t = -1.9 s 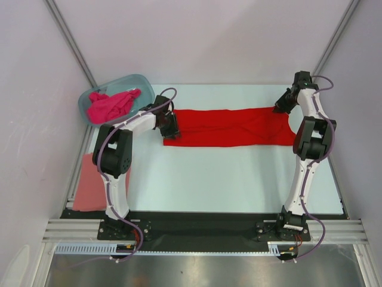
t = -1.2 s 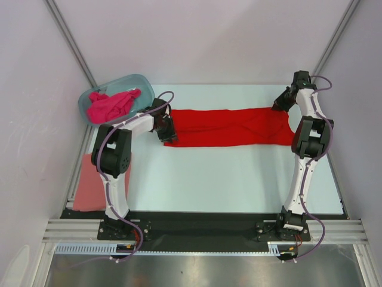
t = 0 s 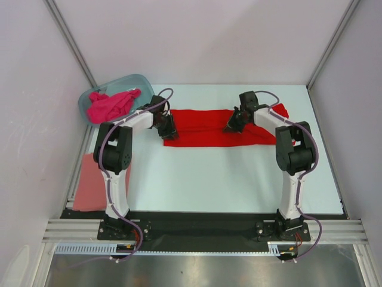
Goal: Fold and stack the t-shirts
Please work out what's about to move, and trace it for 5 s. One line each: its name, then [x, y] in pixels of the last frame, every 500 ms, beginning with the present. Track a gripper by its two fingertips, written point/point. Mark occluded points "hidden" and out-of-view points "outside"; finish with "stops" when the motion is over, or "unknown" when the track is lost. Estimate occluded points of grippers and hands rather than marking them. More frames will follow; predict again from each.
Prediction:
robot's left gripper: [174, 139]/[178, 137] [175, 139]/[178, 138] [174, 137]/[178, 135] [162, 134]/[172, 132] [160, 143]/[170, 142] [168, 144]/[170, 144] [173, 141]/[175, 141] [170, 141]/[171, 141] [169, 141]/[171, 141] [170, 144]/[171, 143] [157, 146]/[171, 144]
robot's right gripper: [224, 131]/[224, 131] [217, 131]/[217, 131] [213, 119]/[213, 119] [243, 113]/[250, 119] [278, 140]/[285, 153] [275, 139]/[277, 144] [253, 140]/[253, 140] [261, 142]/[261, 142] [276, 140]/[276, 140] [290, 146]/[290, 146] [295, 145]/[298, 154]

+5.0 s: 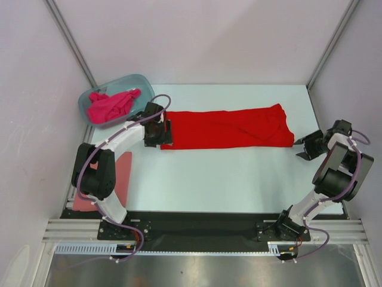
red t-shirt: [227, 129] [227, 129] [227, 129] [227, 129] [227, 129] [227, 129] [227, 129] [226, 129] [222, 135] [216, 145] [213, 149]
robot's left gripper: [156, 146]/[170, 144] [155, 152]/[169, 152] [155, 147]/[171, 147] [157, 146]/[171, 144] [157, 149]/[168, 144] [158, 150]/[167, 145] [162, 149]/[163, 148] [164, 150]/[164, 150] [182, 169]/[182, 169] [205, 202]/[205, 202] [199, 171]/[210, 173]
robot's right gripper: [293, 145]/[297, 154] [282, 144]/[286, 153] [279, 138]/[283, 148] [279, 138]/[282, 147] [279, 138]/[283, 148] [283, 140]/[287, 151] [280, 139]/[284, 150] [281, 141]/[282, 143] [271, 120]/[271, 120] [249, 106]/[249, 107] [254, 105]/[260, 112]

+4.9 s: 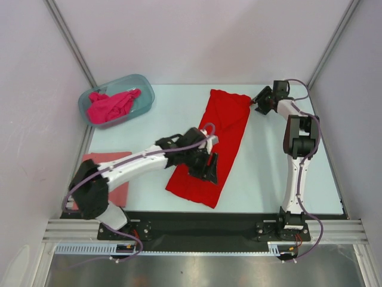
red t-shirt: [213, 149] [213, 149] [213, 149] [213, 149] [213, 149] [213, 152] [213, 159] [214, 151] [215, 141] [215, 139] [215, 138]
robot's left gripper: [206, 179]/[216, 182] [160, 167]/[171, 164] [162, 177]/[171, 175] [169, 182]/[175, 180] [170, 183]/[175, 181] [175, 194]/[175, 194] [184, 211]/[184, 211] [195, 177]/[195, 177] [198, 143]/[198, 143] [197, 141]/[197, 141] [189, 135]/[198, 131]
robot's right gripper: [251, 103]/[256, 109] [244, 134]/[252, 141] [220, 192]/[227, 196] [212, 199]/[218, 203] [210, 201]/[216, 204] [222, 205]/[222, 205] [236, 215]/[236, 215] [239, 181]/[239, 181] [240, 149]/[240, 149] [238, 142]/[238, 142] [238, 139]/[245, 143]

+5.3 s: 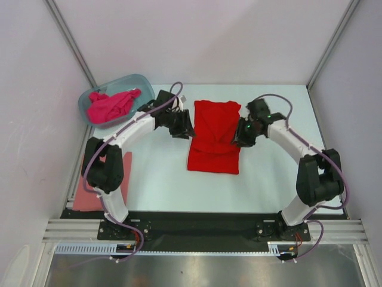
red t-shirt: [215, 138] [215, 138] [215, 138] [215, 138] [215, 138] [215, 138] [214, 141] [213, 147] stops
robot's left gripper: [190, 138]/[196, 137] [196, 158]/[201, 157] [187, 157]/[192, 156] [185, 156]/[194, 155] [185, 165]/[194, 163] [187, 166]/[195, 163] [193, 167]/[193, 167] [193, 185]/[196, 185] [199, 162]/[200, 162] [202, 171]/[202, 170] [199, 160]/[200, 160]
robot's right gripper: [231, 144]/[236, 146] [214, 159]/[222, 160] [214, 147]/[221, 148] [220, 120]/[230, 122] [235, 165]/[243, 168] [232, 169]/[239, 173] [239, 173]/[239, 173] [244, 177]/[249, 178] [237, 157]/[237, 157] [231, 156]/[231, 156] [233, 146]/[233, 146]

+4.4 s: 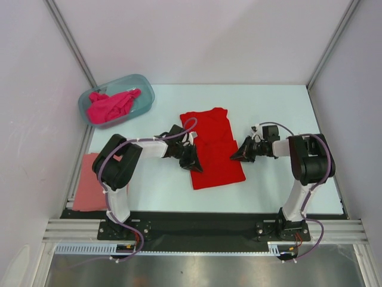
robot's left gripper: [202, 171]/[202, 171] [200, 164]/[200, 164] [205, 147]/[206, 147] [199, 145]/[199, 145] [198, 144]/[199, 144] [197, 147]/[198, 147] [189, 144]/[195, 143] [190, 163]/[196, 163] [188, 172]/[194, 172] [181, 175]/[188, 175] [188, 185]/[195, 180]
robot's right gripper: [231, 158]/[231, 158] [233, 146]/[233, 146] [219, 143]/[219, 143] [207, 141]/[207, 141] [214, 132]/[214, 132] [225, 131]/[225, 131] [232, 131]/[232, 132] [244, 147]/[249, 152] [241, 164]/[246, 169] [232, 171]/[237, 175] [245, 168]/[251, 174]

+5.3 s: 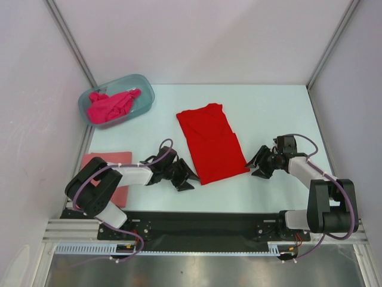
red t-shirt: [213, 144] [213, 144] [212, 144] [210, 144] [207, 143] [207, 143] [207, 143] [207, 143] [207, 146] [205, 144] [205, 136]
robot's left gripper: [194, 187]/[200, 180] [198, 188]/[203, 179] [202, 186]/[205, 180] [198, 180]/[198, 180] [187, 178]/[188, 178] [184, 181]/[188, 176] [185, 180]/[188, 177] [186, 179]/[187, 178] [183, 180]/[183, 180] [178, 181]/[178, 181] [182, 149]/[182, 149]
robot's right gripper: [245, 167]/[252, 173] [246, 166]/[252, 173] [245, 167]/[252, 173] [244, 169]/[251, 175] [232, 176]/[238, 182] [230, 174]/[236, 179] [231, 173]/[236, 178] [232, 174]/[234, 176] [232, 178]/[232, 178] [230, 176]/[230, 176] [229, 144]/[229, 144]

